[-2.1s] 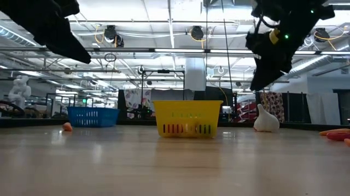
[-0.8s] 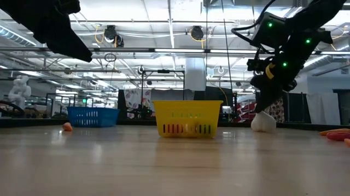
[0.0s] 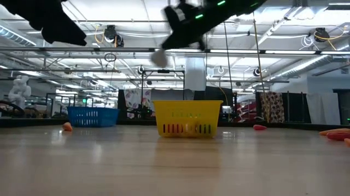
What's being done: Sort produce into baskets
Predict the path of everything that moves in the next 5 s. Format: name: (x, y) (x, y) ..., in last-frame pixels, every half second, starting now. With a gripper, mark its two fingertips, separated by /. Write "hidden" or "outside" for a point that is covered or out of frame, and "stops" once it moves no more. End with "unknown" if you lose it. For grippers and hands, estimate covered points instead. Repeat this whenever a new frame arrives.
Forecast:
white garlic bulb: (159, 57) (135, 75) (112, 94) (101, 105) (101, 107) stops
robot's left gripper: (87, 45)/(87, 38) (81, 52)/(80, 45) (82, 51)/(81, 45) (82, 52)/(81, 45) (82, 52)/(81, 45) (84, 54)/(85, 47) (75, 91)/(69, 87) (79, 106)/(65, 105) (77, 122)/(64, 124) (72, 130)/(58, 132) (70, 130)/(69, 130)
robot's right gripper: (164, 47)/(164, 47) (111, 69)/(111, 69) (102, 90)/(102, 90) (104, 92)/(107, 94) (110, 81)/(117, 83) (168, 51)/(173, 50) (213, 22)/(214, 24) outside/(257, 7) outside/(245, 3) stops

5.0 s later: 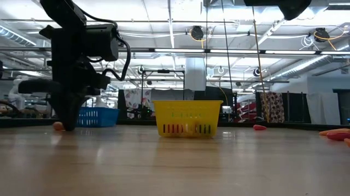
orange carrot: (62, 126) (132, 87) (162, 89) (181, 97) (183, 115) (184, 128) stops
robot's left gripper: (70, 130)/(69, 130) (135, 88)/(135, 88) (181, 70)/(181, 70) (183, 87)/(183, 87) (183, 88)/(184, 87) (182, 71)/(185, 66) (123, 40)/(121, 30) (142, 15)/(133, 3) (333, 6)/outside outside outside
robot's right gripper: outside/(245, 3) outside/(245, 3) outside outside outside outside outside outside outside outside outside

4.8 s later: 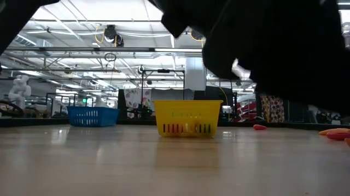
orange carrot: (348, 142) hidden hidden (337, 149) (283, 73) (234, 63) (191, 76) (189, 95) (188, 115) (187, 126) (187, 126)
robot's left gripper: outside outside outside outside (307, 68)/(305, 66) (220, 58)/(219, 57) (195, 80)/(196, 79) (186, 103)/(187, 103) (183, 106)/(184, 106) (167, 78)/(167, 76) (161, 46)/(160, 40)
robot's right gripper: outside outside outside outside outside outside (342, 8)/(329, 32) outside/(338, 35) outside/(338, 34) outside/(341, 51) outside

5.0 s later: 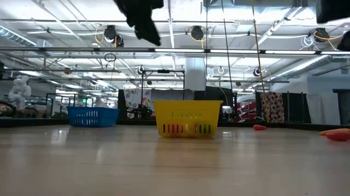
red chili pepper: (339, 136) (339, 136) (339, 136) (339, 136) (339, 136) (339, 136) (305, 119) (243, 87) (191, 81) (182, 87) (181, 108)
robot's left gripper: (158, 46)/(157, 41) (241, 54)/(246, 48) (313, 90)/(329, 87) (334, 126)/outside (335, 141)/outside (340, 144)/outside (339, 141)/(343, 142) (247, 92)/(248, 93) (183, 76)/(183, 75) (178, 86)/(179, 85) (185, 94)/(186, 93)

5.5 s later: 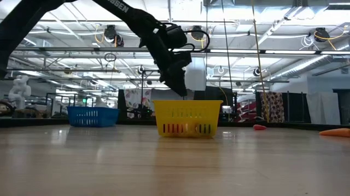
robot's left gripper: (182, 96)/(185, 95) (203, 77)/(203, 73) (174, 39)/(171, 34) (195, 11)/(188, 1) outside outside outside outside outside outside outside

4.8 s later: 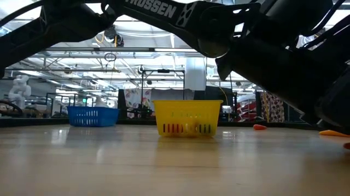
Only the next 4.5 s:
red chili pepper: (348, 146) (348, 146) (338, 143) (304, 127) (240, 96) (199, 86) (195, 108) (191, 125) stops
robot's left gripper: outside outside outside (345, 109)/(347, 109) (242, 79)/(242, 78) (200, 81)/(200, 80) (191, 92)/(192, 91) (187, 93)/(191, 92) (195, 42)/(196, 38) (161, 16)/(156, 13)
robot's right gripper: outside outside outside outside outside (334, 50)/(334, 50) (345, 61)/(345, 61) outside outside outside

